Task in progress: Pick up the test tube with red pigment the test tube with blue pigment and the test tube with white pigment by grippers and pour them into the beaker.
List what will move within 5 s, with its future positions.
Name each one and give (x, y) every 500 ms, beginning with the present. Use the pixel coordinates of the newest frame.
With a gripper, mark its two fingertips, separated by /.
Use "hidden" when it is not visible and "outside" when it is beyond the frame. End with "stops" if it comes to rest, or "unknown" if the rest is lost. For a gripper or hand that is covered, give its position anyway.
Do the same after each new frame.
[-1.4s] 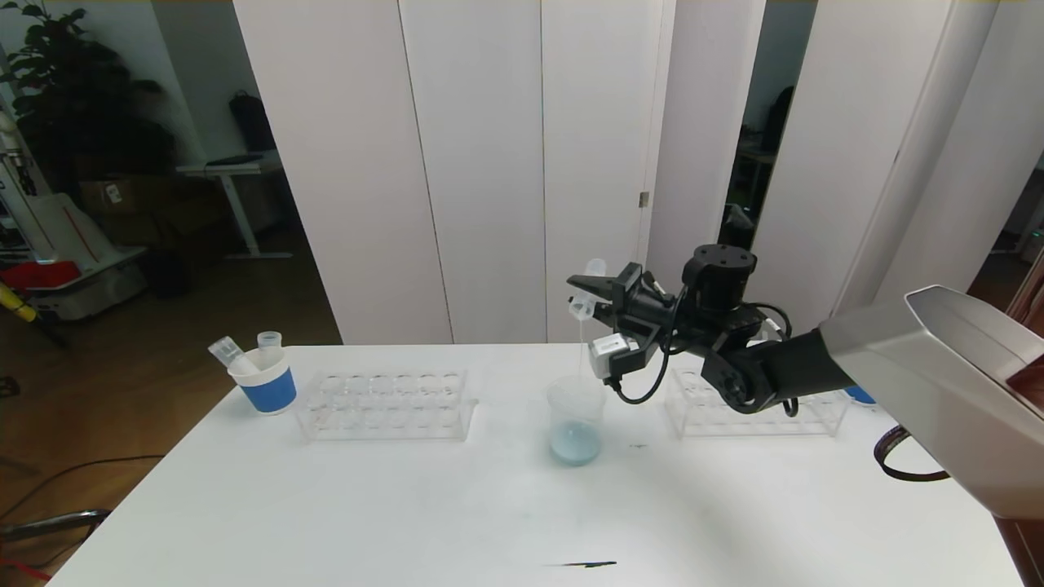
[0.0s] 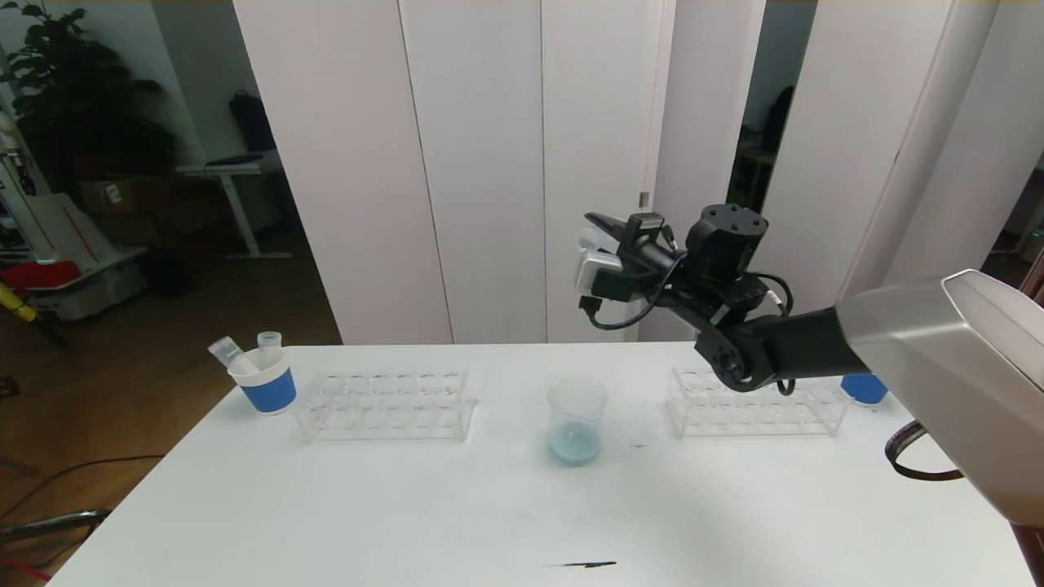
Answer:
clear plastic test tube: (607, 249) hidden (643, 254) (695, 257) (746, 259) (803, 262) (878, 265) (932, 276) (901, 321) (883, 347) (880, 355)
black robot gripper: (587, 215)/(592, 240) (635, 229)/(627, 245) (649, 246)/(630, 249) (703, 250)/(684, 252) (756, 253)/(738, 254) (814, 257)/(796, 257) (887, 261)/(868, 260) (940, 272)/(921, 271) (910, 312)/(890, 311) (893, 334)/(875, 331) (888, 341)/(870, 338)

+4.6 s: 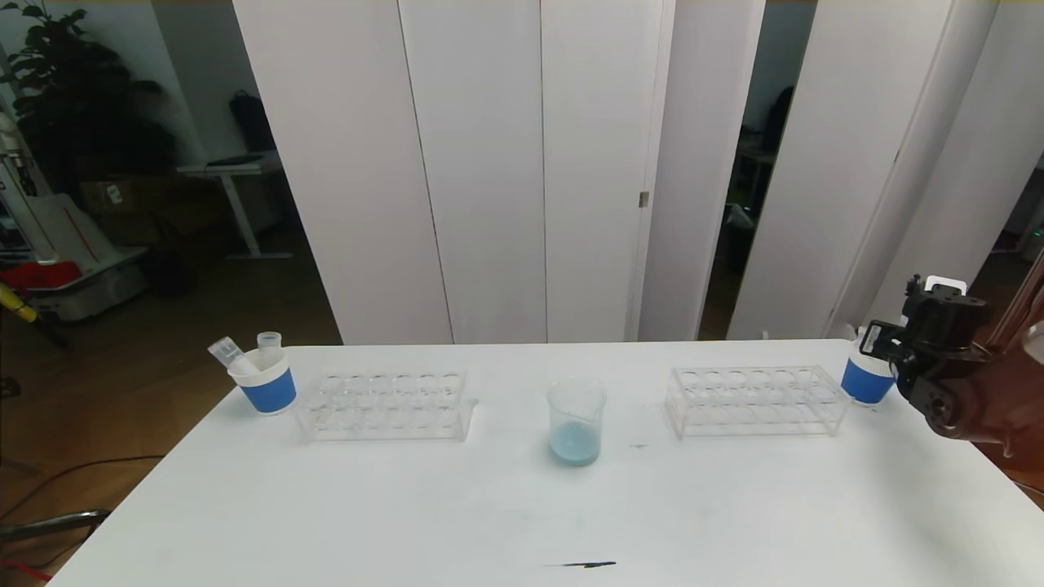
black robot gripper: (891, 338)/(873, 334) (888, 342)/(870, 339) (895, 341)/(860, 333) (903, 339)/(852, 330) (911, 324)/(856, 315) (941, 272)/(887, 264) (992, 196)/(945, 186) outside outside outside outside

